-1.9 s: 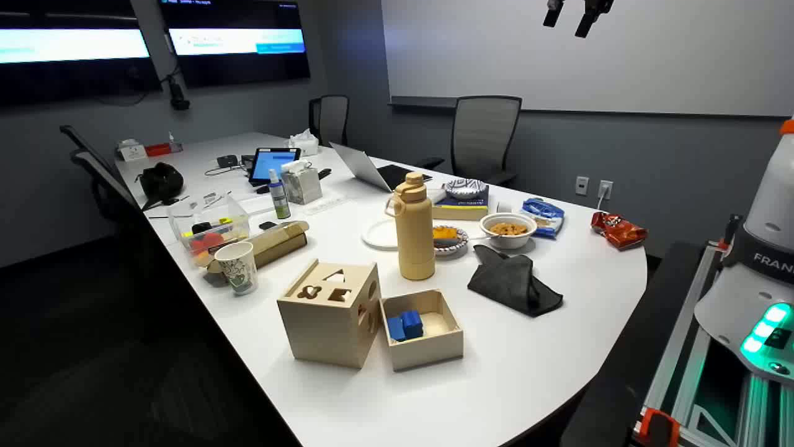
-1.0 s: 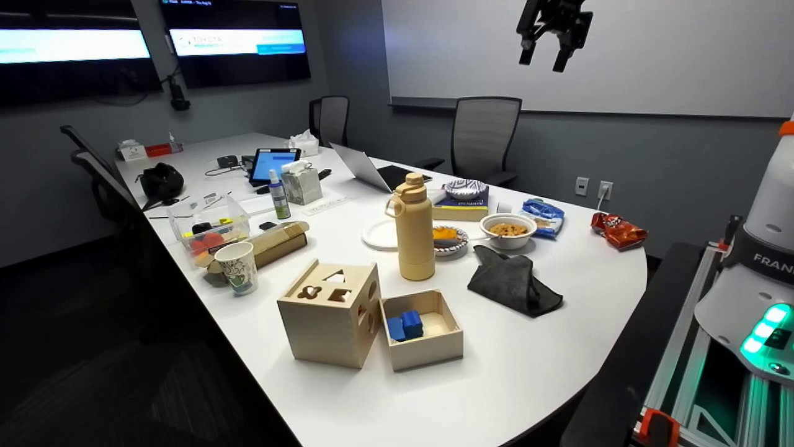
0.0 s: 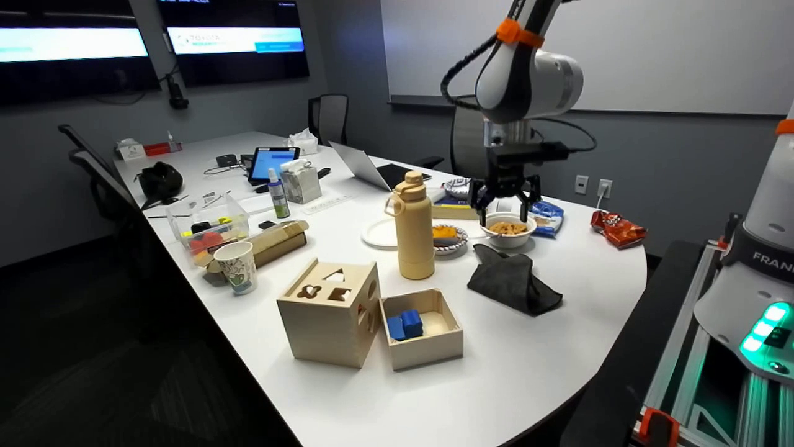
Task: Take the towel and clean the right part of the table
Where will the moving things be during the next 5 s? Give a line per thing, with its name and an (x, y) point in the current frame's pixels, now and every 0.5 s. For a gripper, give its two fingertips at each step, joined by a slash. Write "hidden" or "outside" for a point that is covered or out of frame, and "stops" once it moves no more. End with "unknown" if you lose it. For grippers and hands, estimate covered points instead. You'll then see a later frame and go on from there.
dark grey towel: (512, 281) (512, 281) (512, 281) (510, 283) (498, 288) (491, 302) (521, 323) (569, 322) (581, 300) (538, 280) (504, 284)
gripper: (521, 222)/(484, 227) (523, 258)/(486, 258) (530, 277)/(496, 275) (516, 281)/(501, 280) (494, 281)/(491, 281) (485, 298)/(481, 298) (519, 318)/(515, 319) (572, 321)/(567, 322) (582, 297)/(578, 297) (536, 274)/(532, 274) (496, 273)/(492, 273)

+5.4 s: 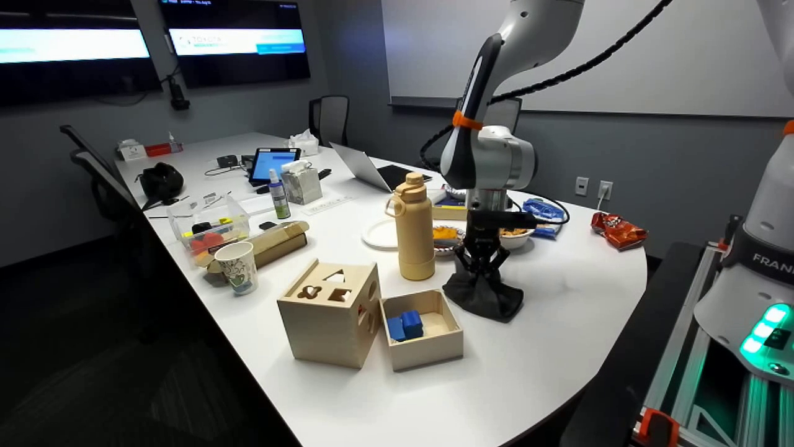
dark grey towel: (481, 292) (518, 314) (555, 309) (538, 294) (503, 295) (505, 311) (534, 303) (527, 284) (496, 294) (512, 305) (543, 295)
gripper: (480, 287)/(477, 287) (510, 311)/(506, 311) (563, 311)/(559, 310) (545, 281)/(541, 280) (494, 278)/(491, 277) (502, 310)/(498, 310) (539, 294)/(535, 294) (529, 273)/(525, 272) (485, 281)/(482, 281) (508, 301)/(504, 301) (549, 286)/(545, 286)

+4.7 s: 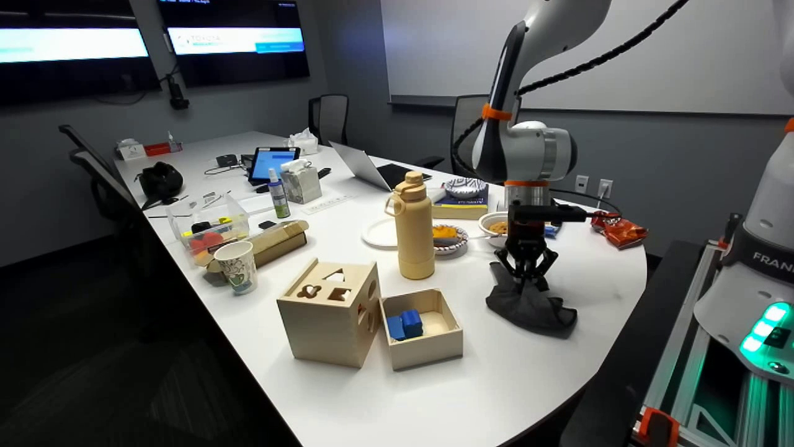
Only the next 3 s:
dark grey towel: (530, 305) (555, 286) (581, 266) (580, 253) (582, 241) (576, 244) (574, 245)
gripper: (527, 296)/(523, 296) (570, 277)/(566, 277) (580, 258)/(576, 258) (581, 244)/(577, 243) (583, 229)/(580, 228) (577, 222)/(556, 217) (571, 215)/(536, 207)

